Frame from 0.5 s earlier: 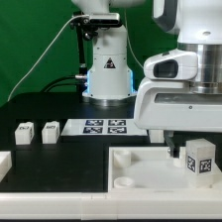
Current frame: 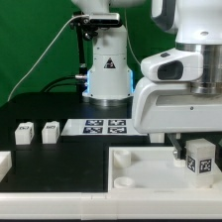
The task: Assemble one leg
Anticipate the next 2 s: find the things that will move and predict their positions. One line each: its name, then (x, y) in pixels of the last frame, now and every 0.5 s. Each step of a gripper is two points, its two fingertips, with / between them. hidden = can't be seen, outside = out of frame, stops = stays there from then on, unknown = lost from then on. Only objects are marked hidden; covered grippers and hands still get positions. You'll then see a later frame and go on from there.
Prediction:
white square tabletop: (161, 171) (158, 170) (153, 168) (142, 165) (146, 169)
white table leg with tags: (200, 163) (197, 163) (192, 163) (178, 162) (180, 164)
gripper: (181, 159)/(219, 157) (190, 158)/(210, 158) (184, 155)/(204, 160) (169, 153)/(190, 161) (161, 150)/(199, 165)

